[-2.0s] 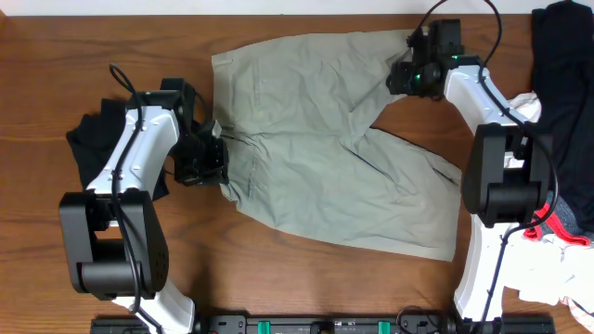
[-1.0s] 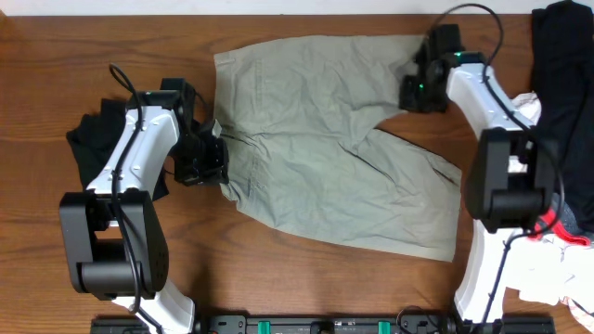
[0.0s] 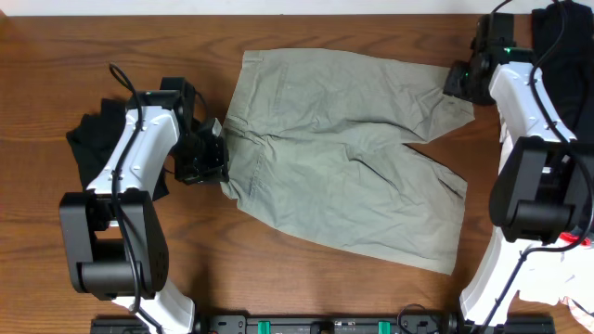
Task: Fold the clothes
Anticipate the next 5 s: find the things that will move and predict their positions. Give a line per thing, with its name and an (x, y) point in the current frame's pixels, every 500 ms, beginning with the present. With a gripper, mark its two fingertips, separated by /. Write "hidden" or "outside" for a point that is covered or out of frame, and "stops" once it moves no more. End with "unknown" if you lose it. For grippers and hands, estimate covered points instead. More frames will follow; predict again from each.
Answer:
robot's right gripper: (451, 86)/(471, 92) (436, 99)/(457, 103) (444, 107)/(444, 107) (477, 130)/(490, 134) (473, 101)/(479, 103) (444, 113)/(445, 113) (438, 67)/(452, 68) (426, 80)/(463, 84) (465, 99)/(516, 111) (442, 194)/(486, 218) (419, 249)/(454, 279)

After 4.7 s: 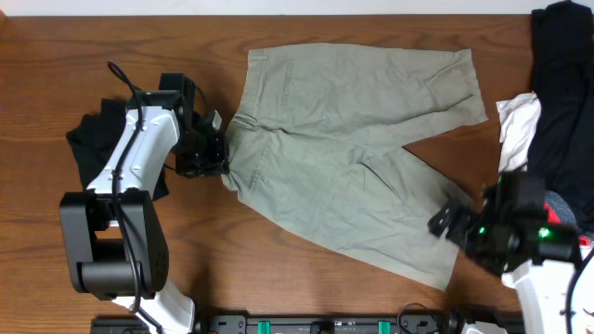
khaki green shorts: (353, 152) (353, 152) (352, 152) (351, 149) (346, 140) (344, 119) (349, 97) (350, 88) (342, 82) stops
robot's left gripper: (227, 171)/(228, 171) (226, 172)/(228, 171) (226, 172)/(228, 171) (227, 173)/(228, 172) (220, 169)/(221, 169) (215, 125)/(217, 125) (213, 83)/(214, 83) (238, 51)/(239, 51) (220, 40)/(241, 34) (224, 76)/(244, 67) (234, 105)/(255, 98)
robot's right gripper: (430, 224)/(470, 251) (418, 258)/(451, 291) (418, 258)/(448, 295) (422, 261)/(422, 261) (435, 215)/(435, 215) (446, 164)/(446, 164) (450, 117)/(450, 117) (454, 76)/(454, 76) (436, 56)/(455, 66) (433, 60)/(456, 71) (412, 75)/(435, 79)

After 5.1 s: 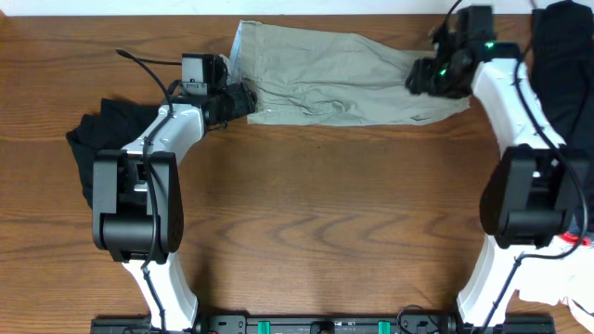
khaki green shorts: (341, 80) (338, 81) (335, 83) (333, 85) (327, 89) (314, 100) (306, 116) (301, 125) stops
robot's left gripper: (234, 104)/(255, 97) (243, 88)/(264, 84) (241, 97)/(262, 93) (259, 107)/(262, 106) (240, 130)/(241, 130) (226, 148)/(227, 148) (205, 168)/(206, 168) (207, 166)/(208, 166) stops
robot's right gripper: (407, 88)/(430, 91) (407, 113)/(430, 115) (406, 113)/(430, 115) (407, 113)/(430, 115) (409, 115)/(431, 118) (406, 114)/(431, 118) (438, 117)/(463, 123) (394, 88)/(401, 86) (370, 103)/(377, 100) (386, 79)/(405, 75) (381, 80)/(401, 74)

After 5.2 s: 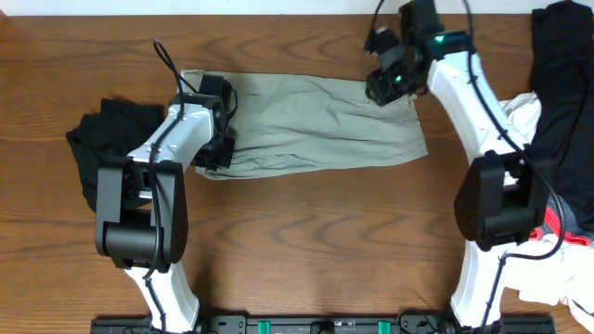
khaki green shorts: (303, 124) (303, 124) (303, 124) (303, 124) (303, 124) (304, 124) (305, 125) (342, 123) (360, 119) (313, 121) (297, 121)
robot's left gripper: (209, 164)/(210, 164) (209, 164)/(210, 164) (209, 164)/(210, 164) (209, 163)/(211, 164) (209, 163)/(211, 164) (209, 163)/(211, 164) (209, 163)/(214, 164) (217, 129)/(259, 139) (189, 133)/(232, 127) (157, 140)/(196, 122) (159, 140)/(198, 122)
robot's right gripper: (368, 95)/(384, 86) (379, 104)/(394, 96) (398, 96)/(417, 90) (412, 101)/(438, 103) (403, 112)/(427, 118) (392, 116)/(404, 120) (392, 121)/(392, 121) (453, 116)/(453, 116) (431, 88)/(431, 88) (325, 93)/(325, 93) (269, 104)/(270, 104)

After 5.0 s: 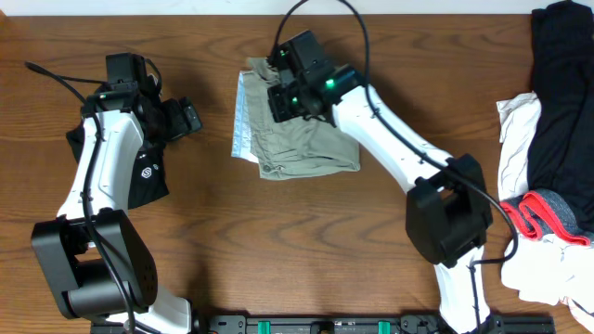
khaki green shorts: (297, 121) (293, 122) (293, 122) (293, 122) (293, 122) (296, 123) (301, 122) (276, 112) (228, 107) (166, 104) (133, 102)
robot's left gripper: (159, 140)/(198, 122) (159, 140)/(198, 122) (166, 136)/(204, 119) (167, 137)/(204, 119) (204, 109)/(239, 103) (232, 122)/(262, 117) (276, 130)/(283, 129) (258, 125)/(258, 125) (166, 96)/(167, 95) (128, 91)/(129, 90) (106, 81)/(107, 80)
robot's right gripper: (269, 104)/(270, 104) (244, 119)/(264, 110) (305, 97)/(323, 94) (274, 135)/(288, 129) (317, 113)/(338, 107) (351, 101)/(373, 97) (351, 103)/(374, 99) (361, 104)/(383, 101) (368, 105)/(390, 103) stops

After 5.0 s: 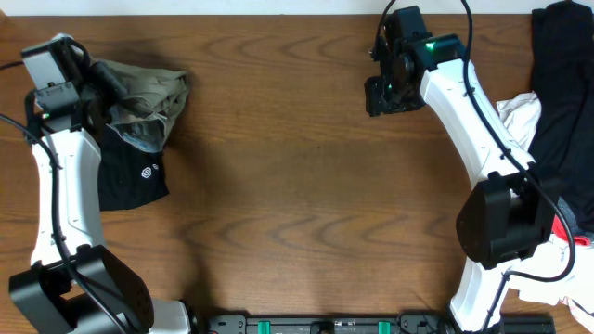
khaki green shorts: (133, 102) (125, 111) (124, 123) (126, 129) (125, 135) (122, 138) stops
robot's left gripper: (106, 81)/(107, 80) (90, 100)/(91, 99) (92, 128)/(93, 127) (80, 139)/(94, 124) (72, 138)/(88, 121) (46, 118)/(61, 101) (89, 113)/(99, 99) (95, 146)/(103, 129) (120, 103)/(124, 88) (158, 141)/(176, 127) (150, 181)/(171, 166)

